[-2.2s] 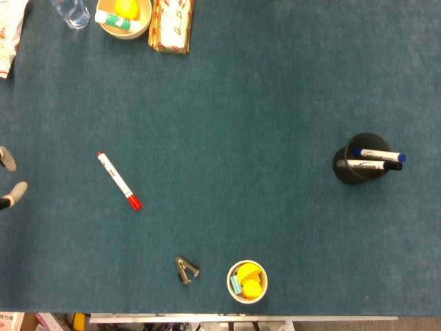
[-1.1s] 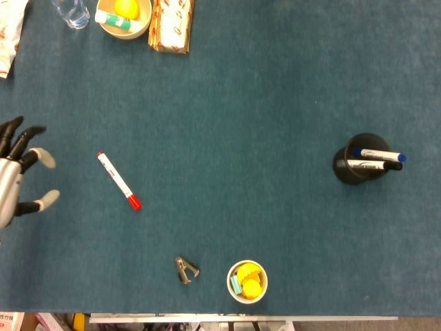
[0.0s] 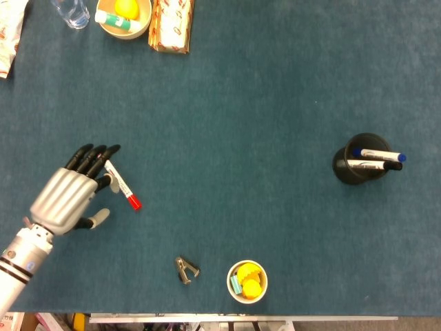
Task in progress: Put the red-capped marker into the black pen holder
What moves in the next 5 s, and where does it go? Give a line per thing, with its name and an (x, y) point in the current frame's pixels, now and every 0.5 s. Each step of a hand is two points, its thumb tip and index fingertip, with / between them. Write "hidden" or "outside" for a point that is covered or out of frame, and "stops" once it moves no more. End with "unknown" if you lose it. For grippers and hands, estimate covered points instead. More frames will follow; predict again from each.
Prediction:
red-capped marker: (119, 181) (119, 181) (119, 181) (119, 181) (119, 181) (119, 181) (118, 182) (117, 183) (116, 184) (109, 186) (107, 179)
left robot hand: (107, 210)/(116, 191) (127, 208)/(139, 191) (144, 210)/(155, 194) (135, 209)/(146, 194) (128, 208)/(139, 193) (127, 206)/(138, 191) (126, 204)/(135, 192) (126, 204)/(131, 194) (126, 204)/(131, 195) (126, 202)/(128, 193) (126, 194)/(127, 184)

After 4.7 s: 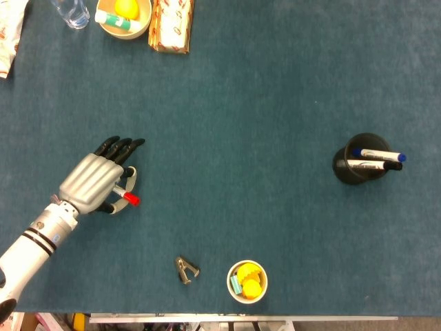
red-capped marker: (108, 185) (105, 175) (98, 164) (93, 157) (92, 158) (91, 160) (89, 162) (88, 162) (96, 159) (131, 146) (166, 141)
black pen holder: (362, 159) (362, 159) (362, 159) (362, 159) (362, 158) (361, 158) (359, 159) (357, 159) (356, 154) (338, 147) (311, 146)
blue-capped marker: (380, 155) (380, 155) (380, 155) (380, 155) (379, 155) (378, 156) (375, 158) (373, 159) (372, 154) (353, 146) (326, 145)
black-capped marker: (374, 165) (374, 165) (374, 165) (374, 165) (374, 165) (371, 165) (367, 166) (365, 167) (363, 162) (344, 154) (317, 154)
left robot hand: (127, 200)/(128, 191) (126, 190)/(125, 179) (117, 175)/(114, 163) (112, 165)/(107, 153) (110, 166)/(104, 154) (108, 168)/(102, 156) (105, 170)/(100, 158) (105, 170)/(99, 159) (113, 167)/(107, 155) (146, 155)/(141, 142) (179, 149)/(175, 135)
right robot hand: outside outside outside (407, 187)/(419, 114) (384, 185)/(399, 113) (364, 181)/(380, 111) (352, 180)/(360, 123) (345, 179)/(348, 130) (343, 174)/(347, 126) (326, 168)/(327, 119) (301, 169)/(297, 120)

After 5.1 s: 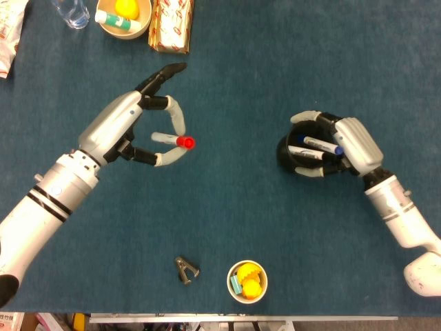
red-capped marker: (173, 140) (206, 139) (228, 136) (246, 138) (258, 147) (260, 148) (258, 151) (256, 157) (269, 155) (272, 160) (271, 163)
black pen holder: (306, 146) (289, 148) (274, 148) (259, 152) (253, 156) (246, 160) (245, 160) (250, 159) (264, 158) (268, 161) (268, 162)
blue-capped marker: (320, 145) (302, 146) (288, 145) (273, 147) (266, 150) (260, 154) (260, 155) (264, 158) (277, 155) (279, 159) (279, 164)
black-capped marker: (312, 154) (295, 155) (281, 155) (266, 158) (260, 160) (253, 165) (252, 165) (255, 165) (266, 163) (268, 167) (268, 170)
left robot hand: (185, 148)/(181, 134) (216, 146)/(212, 131) (237, 143)/(233, 127) (254, 144)/(250, 129) (265, 154)/(262, 138) (267, 155)/(265, 139) (267, 155)/(270, 137) (260, 152)/(268, 130) (243, 145)/(251, 121) (236, 140)/(243, 116) (230, 135)/(237, 111)
right robot hand: (296, 170)/(291, 120) (280, 172)/(272, 123) (267, 172)/(258, 122) (254, 175)/(243, 125) (247, 179)/(233, 130) (242, 183)/(227, 135) (241, 183)/(226, 135) (246, 183)/(231, 135) (258, 181)/(244, 133) (263, 184)/(246, 136) (272, 186)/(251, 123)

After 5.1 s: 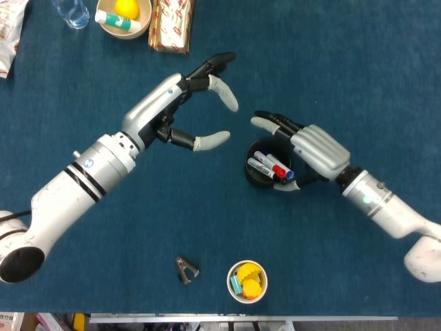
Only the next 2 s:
left robot hand: (229, 134)/(236, 110) (205, 133)/(211, 109) (158, 131)/(162, 108) (77, 137)/(76, 114) (16, 150)/(13, 130)
right robot hand: (274, 186)/(252, 120) (314, 170)/(291, 99) (366, 154)/(347, 82) (417, 157)/(407, 80) outside

